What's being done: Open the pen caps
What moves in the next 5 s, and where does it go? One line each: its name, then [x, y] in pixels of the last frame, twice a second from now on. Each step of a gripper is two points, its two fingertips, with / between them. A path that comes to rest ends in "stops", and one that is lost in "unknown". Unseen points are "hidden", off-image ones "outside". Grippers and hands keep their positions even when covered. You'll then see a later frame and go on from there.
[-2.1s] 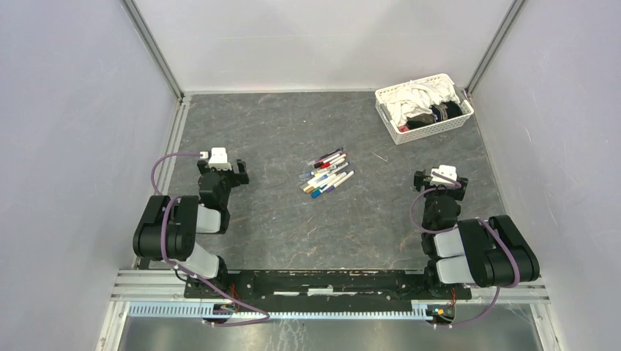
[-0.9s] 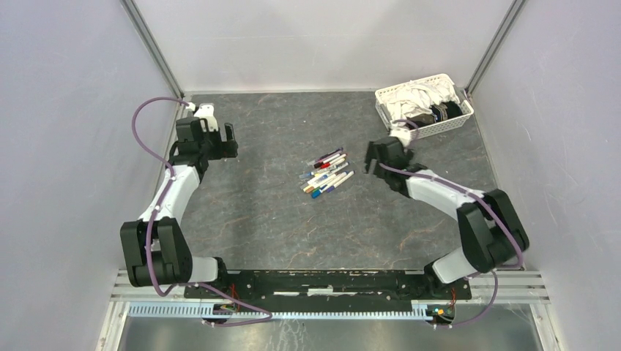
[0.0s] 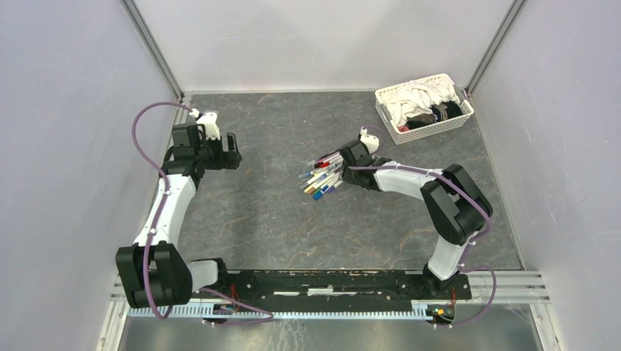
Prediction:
white marker with purple tip: [341, 182] [343, 185] [358, 191] [364, 195] [340, 161] [316, 156] [295, 156] [287, 168] [271, 191] [271, 201] [275, 204]
purple pen cap: [331, 189] [335, 191] [354, 201] [361, 205] [338, 176] hidden hidden hidden hidden hidden hidden
robot's left gripper: [216, 156]/[240, 157] [221, 159]/[244, 162] [224, 163]/[248, 165] [225, 164]/[248, 167] [251, 159]/[271, 168] [286, 167]/[302, 176] [298, 174]/[302, 177] [285, 181]/[286, 181] [261, 191]/[261, 193] stops
robot's right gripper: [345, 174]/[358, 178] [350, 175]/[358, 177] [360, 180]/[364, 181] [366, 184]/[366, 184] [343, 153]/[343, 153] [304, 146]/[304, 146] [299, 145]/[299, 145] [299, 139]/[314, 140] [282, 173]/[291, 164] [273, 198]/[279, 190] [272, 205]/[272, 204]

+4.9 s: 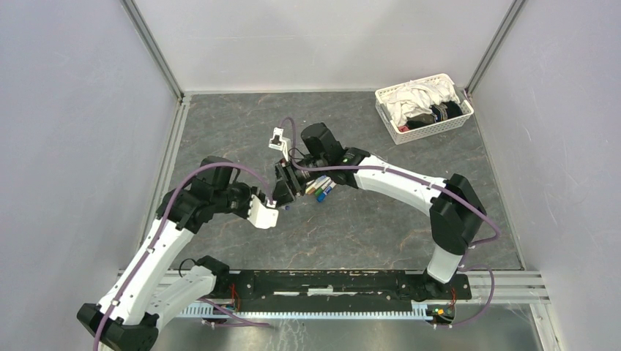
white marker with purple tip: [273, 204] [282, 206] [282, 206] [285, 206] [297, 202] hidden hidden [402, 198] stops
robot's left gripper: [260, 194]/[260, 195] [263, 190]/[259, 205] [264, 198]/[262, 210] [265, 200]/[265, 203] [247, 183]/[247, 185] [254, 187]/[255, 189] [263, 199]/[264, 201] [263, 197]/[268, 205] [266, 180]/[278, 200] [259, 163]/[274, 181] [253, 162]/[269, 179]
robot's right gripper: [269, 207]/[272, 202] [278, 208]/[278, 208] [281, 210]/[281, 209] [282, 208]/[282, 207] [316, 212]/[316, 212] [354, 197]/[354, 197] [394, 201]/[395, 200] [399, 198]/[400, 198] [398, 197]/[406, 196] [402, 197]/[411, 197] [351, 160]/[365, 158]

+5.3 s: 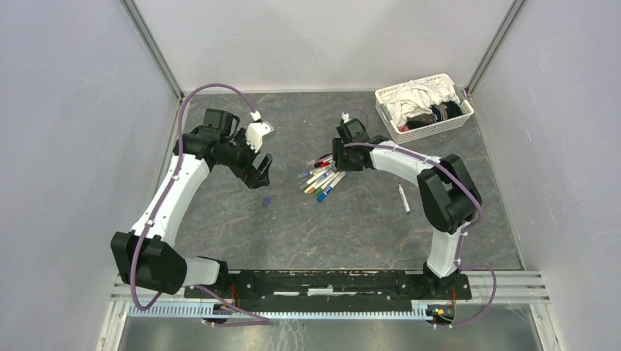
thin white pen with blue ends: [333, 172] [334, 172] [341, 177] [341, 166] [313, 152] [288, 145] [285, 157] [281, 175] [274, 209] stops
white marker with wide blue cap: [331, 187] [333, 187] [337, 189] [343, 196] [343, 197] [339, 195] [342, 197] stops
robot's left gripper: [253, 165]/[269, 182] [254, 171]/[269, 188] [255, 175]/[270, 192] [256, 176]/[271, 193] [277, 166]/[291, 177] [290, 169]/[299, 179] [292, 173]/[294, 174] [261, 193]/[262, 197] [252, 202]/[251, 205] [252, 201]/[252, 204] [256, 188]/[252, 212]
robot's right gripper: [335, 168]/[347, 168] [331, 166]/[342, 167] [340, 169]/[343, 169] [345, 161]/[345, 161] [304, 145]/[304, 145] [287, 136]/[287, 136] [288, 136]/[289, 136] [294, 136]/[307, 133] [268, 198]/[277, 191] [262, 215]/[267, 208] [266, 210]/[267, 210]

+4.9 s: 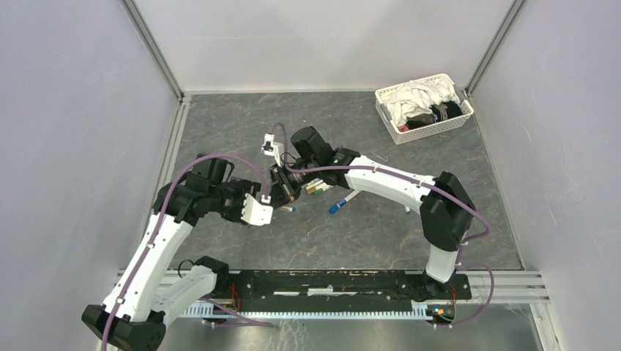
thin white pen with blue ends: [277, 207] [277, 208] [279, 208] [281, 209] [283, 210] [285, 211] [287, 212] [289, 213] stops
robot's left gripper: [254, 189]/[250, 210] [259, 196]/[256, 218] [257, 204]/[257, 208] [258, 205]/[258, 209] [260, 200]/[258, 213] [261, 204]/[260, 208] [258, 204]/[258, 208] [239, 193]/[239, 193] [276, 201]/[268, 230] [280, 205]/[277, 215] [275, 209]/[274, 212]
robot's right gripper: [266, 210]/[266, 210] [268, 212]/[268, 212] [268, 211]/[268, 210] [266, 214]/[267, 210] [269, 214]/[269, 213] [267, 212]/[267, 211] [267, 212]/[268, 211] [325, 250]/[326, 250] [293, 229]/[294, 228] [281, 219]/[281, 219] [281, 218]/[281, 218]

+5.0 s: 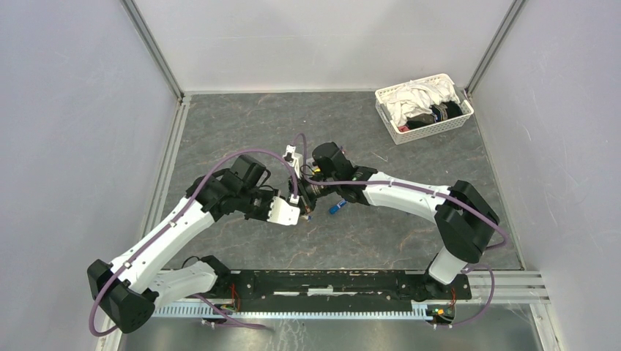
thin white pen with blue ends: [293, 213] [292, 213] [291, 212] hidden hidden [302, 223] [299, 221] [297, 219] [296, 216] hidden hidden
robot's left gripper: [275, 209]/[274, 212] [276, 207]/[275, 213] [274, 208]/[273, 211] [270, 206]/[270, 209] [241, 194]/[241, 194] [284, 208]/[276, 234] [286, 213]/[283, 222] [282, 215]/[282, 217] [281, 213]/[281, 215] [273, 213]/[272, 214] [252, 192]/[252, 192]
robot's right gripper: [281, 218]/[281, 218] [278, 217]/[278, 217] [277, 216]/[278, 216] [272, 212]/[272, 211] [325, 251]/[325, 251] [293, 228]/[294, 227] [286, 225]/[286, 224] [283, 224]/[285, 222] [282, 222]/[282, 222] [273, 219]/[273, 219] [315, 234]/[316, 233]

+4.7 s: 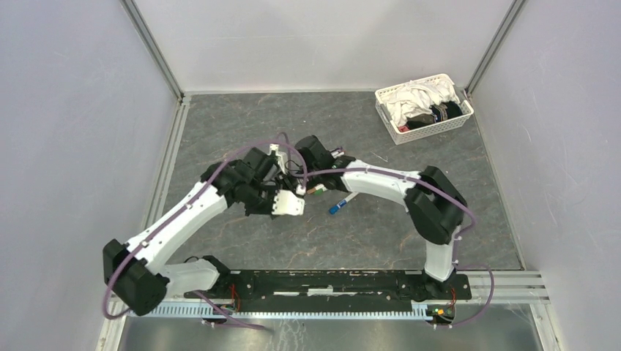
robot's left gripper: [267, 206]/[266, 208] [261, 200]/[261, 200] [289, 207]/[282, 232] [290, 213]/[290, 216] [284, 209]/[284, 212] [251, 191]/[251, 191] [289, 204]/[287, 225] [295, 214]/[295, 223] [290, 214]/[290, 217] [288, 206]/[287, 209] [293, 204]/[290, 218]
robot's right gripper: [274, 217]/[275, 216] [323, 246]/[324, 245] [298, 223]/[298, 222] [292, 219]/[293, 218] [286, 214]/[287, 214] [332, 246]/[333, 245] [311, 224]/[312, 223] [302, 219]/[302, 218] [298, 222]/[301, 213] [294, 220]/[295, 217] [291, 214]/[291, 213]

